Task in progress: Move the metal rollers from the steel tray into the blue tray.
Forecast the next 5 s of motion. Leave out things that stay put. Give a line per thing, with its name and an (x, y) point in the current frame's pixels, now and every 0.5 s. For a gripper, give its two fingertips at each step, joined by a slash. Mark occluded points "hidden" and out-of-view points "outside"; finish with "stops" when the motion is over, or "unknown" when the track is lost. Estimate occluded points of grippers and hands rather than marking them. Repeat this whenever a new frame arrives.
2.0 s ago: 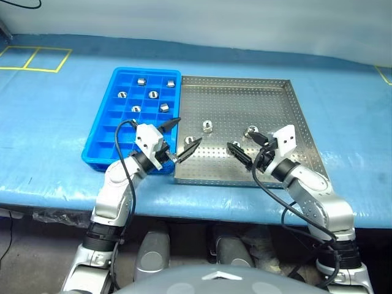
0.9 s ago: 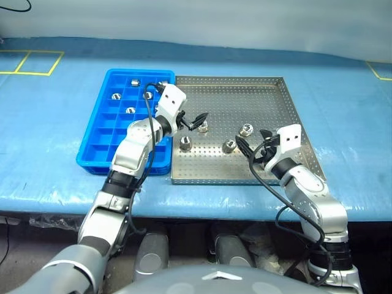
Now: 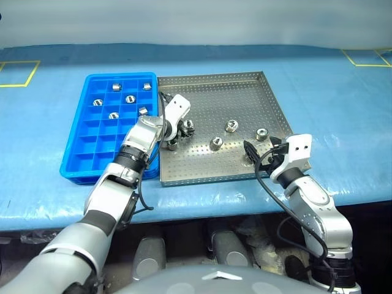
metal roller: (188, 126) (181, 110) (112, 100) (113, 107) (110, 114) (104, 120) (97, 127) (97, 128) (96, 129) (103, 127) (125, 119)
metal roller: (173, 144) (173, 144) (191, 143) (196, 143) (190, 144) (184, 144) (178, 144) (178, 145) (176, 147) (167, 145) (146, 139)
metal roller: (216, 143) (214, 143) (233, 148) (238, 149) (232, 147) (226, 146) (221, 144) (220, 144) (218, 144) (216, 144) hidden
metal roller: (232, 126) (230, 126) (251, 132) hidden hidden hidden (236, 127) (236, 127) (234, 127) (240, 130) (261, 138)
metal roller: (262, 134) (260, 134) (282, 143) (288, 146) (281, 143) (274, 139) (267, 136) (266, 136) (264, 135) (270, 140) (291, 152)
metal roller: (250, 159) (249, 158) hidden hidden hidden hidden (255, 160) (255, 160) (254, 159) (259, 163) (278, 173)
left gripper: (182, 124)/(194, 130) (175, 109)/(187, 115) (105, 100)/(120, 99) (107, 108)/(121, 108) (126, 112)/(141, 115) (148, 116)/(164, 122) (170, 119)/(187, 129) (172, 128)/(183, 141) (173, 136)/(177, 151) (164, 139)/(167, 151) (141, 135)/(149, 142)
right gripper: (244, 141)/(270, 137) (243, 140)/(269, 135) (221, 130)/(244, 121) (216, 133)/(238, 123) (220, 136)/(244, 127) (226, 138)/(250, 130) (232, 140)/(257, 133) (233, 140)/(258, 134) (234, 142)/(260, 136) (228, 142)/(254, 136) (213, 139)/(236, 131)

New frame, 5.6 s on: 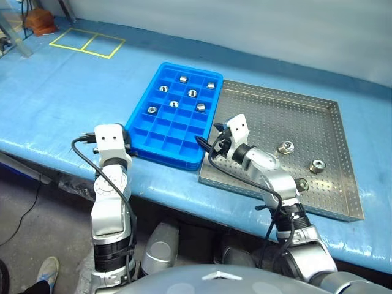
metal roller: (152, 110) (155, 108) (150, 110) (121, 118) (102, 126) (83, 135) (83, 135) (103, 126) (113, 122) (111, 123) (110, 124)
metal roller: (122, 130) (134, 133) hidden (110, 150) (93, 161) (76, 172) (76, 172) (93, 161) (102, 156) (100, 158) (99, 159)
metal roller: hidden hidden hidden (239, 149) (224, 146) (209, 143) (201, 122) hidden hidden hidden hidden
metal roller: (285, 148) (289, 149) (285, 147) (260, 134) (242, 129) (225, 125) (224, 124) hidden hidden hidden (250, 129)
metal roller: (317, 167) (322, 169) (317, 166) hidden hidden (251, 130) (253, 131) (272, 138) (282, 142) stops
metal roller: (300, 185) (303, 188) (304, 188) (275, 170) (260, 162) (246, 154) (246, 153) hidden hidden hidden (267, 164)
left gripper: (115, 130)/(128, 130) (127, 130)/(144, 132) (134, 121)/(159, 125) (178, 108)/(198, 119) (188, 119)/(208, 128) (198, 130)/(218, 138) (194, 119)/(211, 122) (156, 109)/(173, 110) (128, 117)/(144, 117) (118, 127)/(135, 127) (118, 127)/(148, 127)
right gripper: (195, 136)/(214, 124) (196, 135)/(216, 124) (207, 133)/(227, 124) (251, 123)/(273, 121) (257, 130)/(281, 130) (264, 137)/(289, 140) (256, 135)/(278, 136) (234, 132)/(255, 130) (223, 132)/(245, 128) (222, 133)/(244, 129) (238, 115)/(259, 114)

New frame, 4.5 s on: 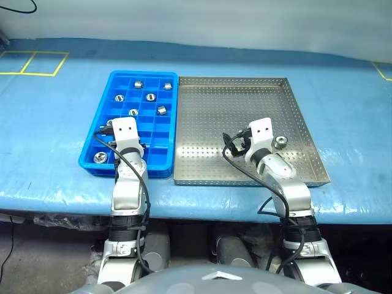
metal roller: (111, 123) (110, 124) hidden hidden (151, 112) (171, 109) (189, 107) (195, 107) (199, 108) (195, 108) (187, 107)
metal roller: (100, 158) (99, 159) (100, 158) hidden (134, 142) (152, 136) (168, 132) (174, 132) (178, 132) (175, 132) (167, 133)
metal roller: hidden hidden hidden (132, 135) (158, 128) (177, 125) (192, 123) (199, 124) (203, 124) (199, 124) (192, 124)
metal roller: hidden (250, 129) (247, 127) (225, 115) (194, 109) (203, 110) (210, 111) (218, 111) (227, 113) (229, 117) (218, 119)
metal roller: (281, 142) (280, 141) (281, 142) (290, 147) (319, 166) (341, 185) (359, 200) (364, 207) (367, 211) (363, 207) (355, 197)
metal roller: hidden (267, 164) hidden hidden (300, 185) (319, 203) (334, 217) (338, 223) (341, 226) (338, 222) (332, 214)
left gripper: (118, 127)/(135, 127) (118, 127)/(148, 127) (140, 109)/(166, 121) (122, 113)/(150, 125) (112, 131)/(139, 141) (113, 128)/(141, 137) (116, 126)/(145, 135) (119, 124)/(148, 134) (123, 123)/(151, 134) (127, 124)/(154, 134) (147, 117)/(172, 130)
right gripper: (222, 133)/(244, 129) (238, 115)/(259, 114) (234, 127)/(254, 123) (216, 117)/(231, 108) (183, 111)/(200, 101) (192, 114)/(209, 103) (200, 116)/(216, 105) (208, 116)/(224, 104) (217, 115)/(234, 104) (219, 119)/(236, 105) (238, 111)/(258, 102)

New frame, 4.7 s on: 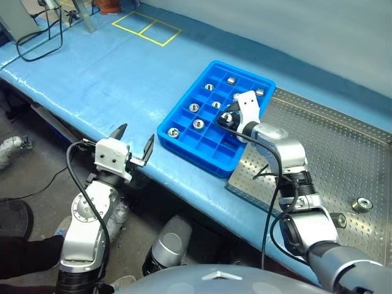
metal roller: (194, 108) (183, 107) (150, 115) (117, 123) (109, 125) (125, 120) (162, 113) (206, 107) (202, 107) (178, 112) (141, 120)
metal roller: (173, 132) (164, 134) (135, 145) (106, 157) (99, 160) (114, 151) (146, 140) (184, 131) (181, 131) (160, 139) (126, 151)
metal roller: (198, 124) (188, 124) (158, 131) (127, 138) (121, 139) (135, 134) (169, 128) (209, 124) (206, 124) (184, 128) (150, 135)
metal roller: (226, 118) (213, 121) (181, 123) (150, 126) (143, 127) (158, 124) hidden hidden (228, 121) (208, 123) (173, 125)
metal roller: (362, 205) (351, 192) (317, 169) (284, 146) (273, 135) (226, 123) (200, 123) (206, 130) (211, 143) hidden hidden
metal roller: (337, 221) (328, 209) (299, 188) (270, 166) (264, 161) hidden hidden hidden hidden hidden hidden
left gripper: (127, 124)/(154, 134) (160, 113)/(184, 128) (170, 116)/(192, 131) (180, 118)/(200, 135) (176, 120)/(197, 135) (148, 127)/(172, 140) (125, 130)/(152, 140) (116, 127)/(145, 137) (121, 127)/(148, 137) (135, 125)/(161, 137) (157, 122)/(180, 136)
right gripper: (217, 122)/(233, 106) (252, 104)/(274, 99) (261, 117)/(280, 115) (270, 129)/(287, 130) (266, 134)/(280, 128) (216, 127)/(232, 116) (190, 127)/(205, 116) (197, 135)/(211, 123) (203, 144)/(214, 129) (215, 150)/(226, 137) (233, 154)/(247, 144)

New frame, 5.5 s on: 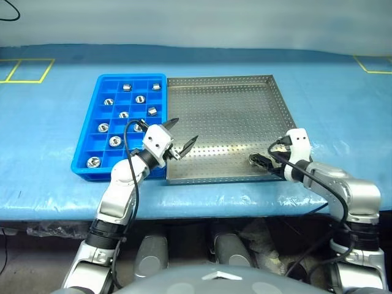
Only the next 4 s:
metal roller: (103, 127) (103, 128) (117, 122) (150, 113) (181, 108) (188, 107) (172, 108) (130, 119) (106, 126)
metal roller: (93, 162) (93, 163) (105, 156) (134, 143) (162, 135) (168, 133) hidden (97, 160) (96, 161)
metal roller: (115, 142) (115, 142) (127, 137) (157, 128) (186, 125) (192, 123) (178, 124) (139, 134) (118, 140)
metal roller: (138, 127) (139, 128) (152, 125) (181, 121) (211, 121) (217, 120) (202, 119) (163, 123) (142, 127)
metal roller: hidden hidden hidden (173, 150) (192, 149) (198, 148) (184, 148) hidden hidden
metal roller: (255, 159) (258, 158) (227, 119) (198, 118) (220, 127) (225, 138) (213, 137) hidden hidden
left gripper: (179, 118)/(198, 135) (170, 120)/(190, 136) (150, 123)/(172, 137) (130, 129)/(156, 141) (129, 128)/(154, 139) (134, 123)/(160, 135) (163, 111)/(187, 128) (181, 113)/(203, 132) (183, 121)/(204, 140)
right gripper: (251, 158)/(268, 151) (249, 156)/(264, 151) (214, 117)/(227, 112) (188, 120)/(201, 112) (207, 129)/(222, 117) (214, 127)/(230, 114) (233, 117)/(254, 107) (243, 129)/(267, 120) (241, 137)/(264, 128)

